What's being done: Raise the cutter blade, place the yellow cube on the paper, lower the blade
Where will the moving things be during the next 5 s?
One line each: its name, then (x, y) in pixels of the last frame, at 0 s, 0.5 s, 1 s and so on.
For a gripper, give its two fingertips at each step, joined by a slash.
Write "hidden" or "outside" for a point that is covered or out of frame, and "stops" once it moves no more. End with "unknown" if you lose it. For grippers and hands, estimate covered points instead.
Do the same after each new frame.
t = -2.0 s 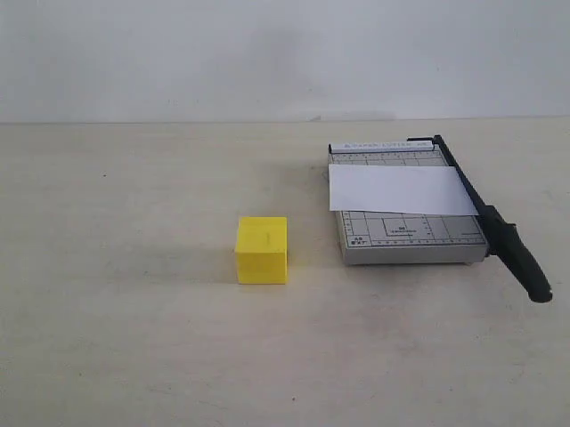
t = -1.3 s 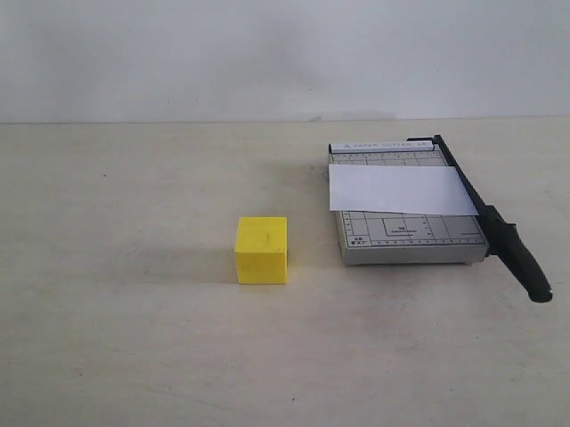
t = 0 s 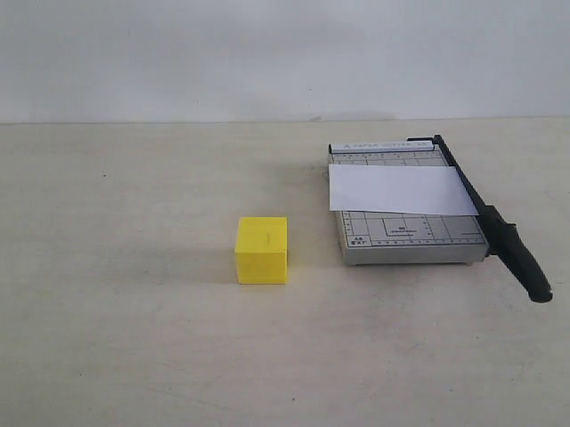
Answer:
black cutter blade with handle: (495, 222) (495, 222) (495, 222) (495, 222) (495, 222) (495, 222) (495, 222) (495, 222) (504, 185) (506, 172) (506, 169)
right gripper: outside (540, 181)/(541, 175) (530, 200)/(533, 181) (514, 232)/(519, 192) (504, 266)/(507, 211) (524, 293)/(520, 246) (487, 299)/(493, 270) (487, 301)/(513, 276) (509, 247)/(544, 213) (516, 229)/(551, 184) (520, 219)/(554, 166)

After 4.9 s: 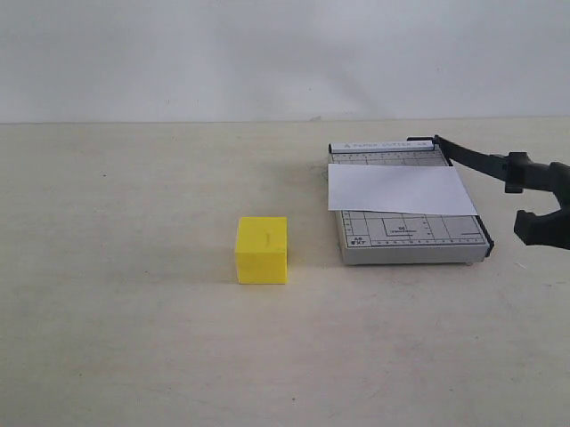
left gripper: outside outside outside outside outside outside (213, 141)/(199, 112) (362, 133)/(361, 131) (384, 152)/(382, 149) (381, 178)/(379, 175) (407, 195)/(405, 192)
right gripper: (517, 225)/(552, 175) (533, 196)/(560, 127) outside outside outside outside outside outside outside outside outside

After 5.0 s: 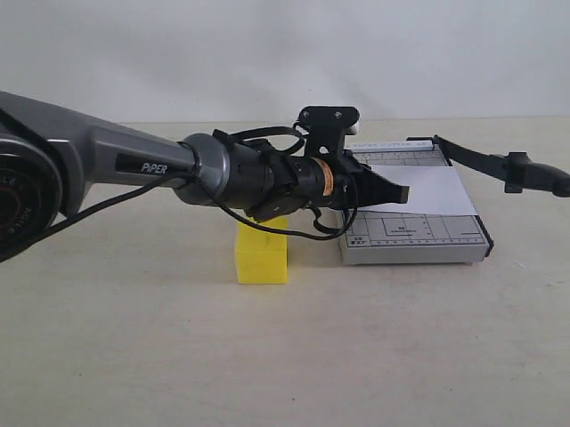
white paper sheet: (399, 189) (399, 189) (399, 189) (414, 187) (430, 185) (433, 184) (431, 186) (432, 189) stops
left gripper: (407, 195)/(405, 192) (406, 186)/(404, 183) (396, 178)/(395, 175) (413, 185)/(412, 182) (430, 192)/(429, 189) (454, 141)/(452, 139) (436, 187)/(435, 184) (436, 199)/(434, 197) (434, 207)/(432, 204) (440, 172)/(438, 169) (374, 144)/(372, 142)

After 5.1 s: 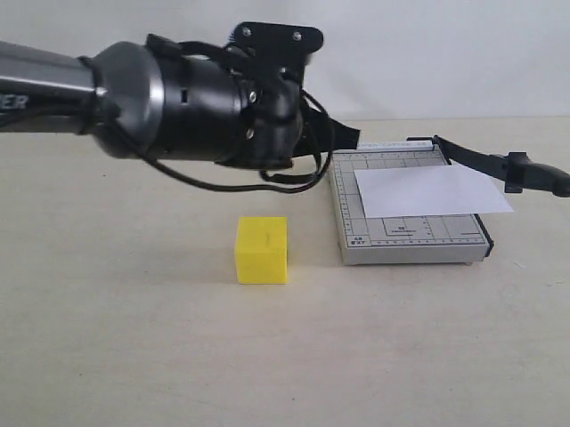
yellow cube: (262, 250) (262, 250) (262, 250) (262, 250) (262, 250) (262, 250) (268, 244) (318, 207) (393, 175) (447, 133) (389, 107)
left gripper: (357, 140)/(355, 137) (284, 115)/(281, 112) (298, 212)/(262, 183) (312, 225)/(259, 199) (315, 225)/(258, 210) (318, 231)/(258, 226) (323, 230)/(266, 227) (358, 194)/(315, 188) (423, 164)/(389, 153) (468, 125)/(442, 110) (413, 94)/(386, 85)

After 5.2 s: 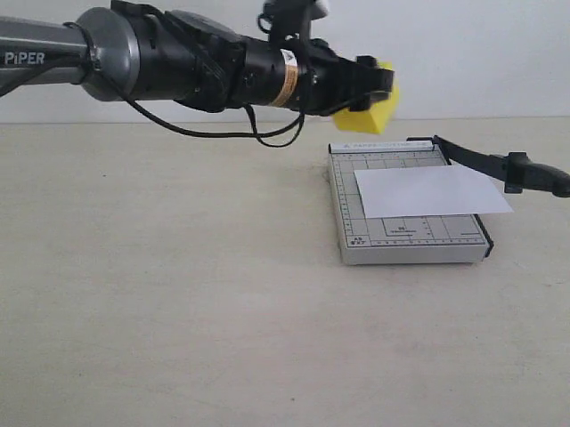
yellow cube: (366, 97) (375, 149) (388, 165) (389, 175) stops
left gripper: (391, 82)/(363, 75) (443, 130)/(378, 122) (439, 141)/(385, 140) (433, 165)/(382, 149) (432, 156)/(375, 138) (421, 100)/(364, 87) (406, 9)/(349, 15) outside (286, 36)/(264, 7) outside outside

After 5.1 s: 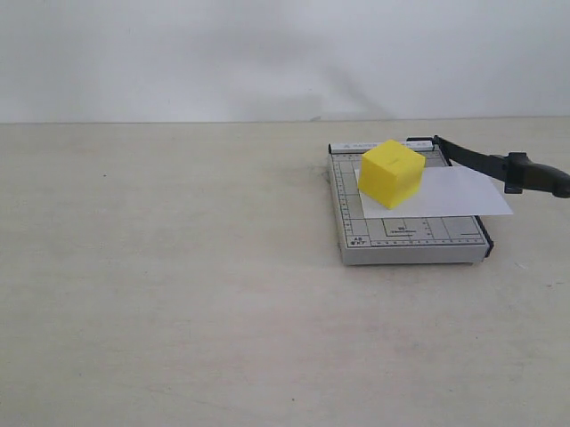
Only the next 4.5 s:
white paper sheet: (429, 192) (429, 192) (429, 192) (429, 192) (429, 192) (429, 192) (429, 192) (417, 192) stops
black cutter blade with handle: (506, 169) (506, 169) (506, 169) (506, 169) (506, 169) (506, 170) (504, 188) (495, 217) (493, 223) (493, 223)
right gripper: outside outside (498, 176)/(509, 157) (492, 169)/(505, 149) (514, 162)/(519, 154) (515, 163)/(519, 158) (503, 201)/(507, 196) (486, 256)/(491, 251) (475, 273)/(479, 268) (467, 265)/(472, 261)

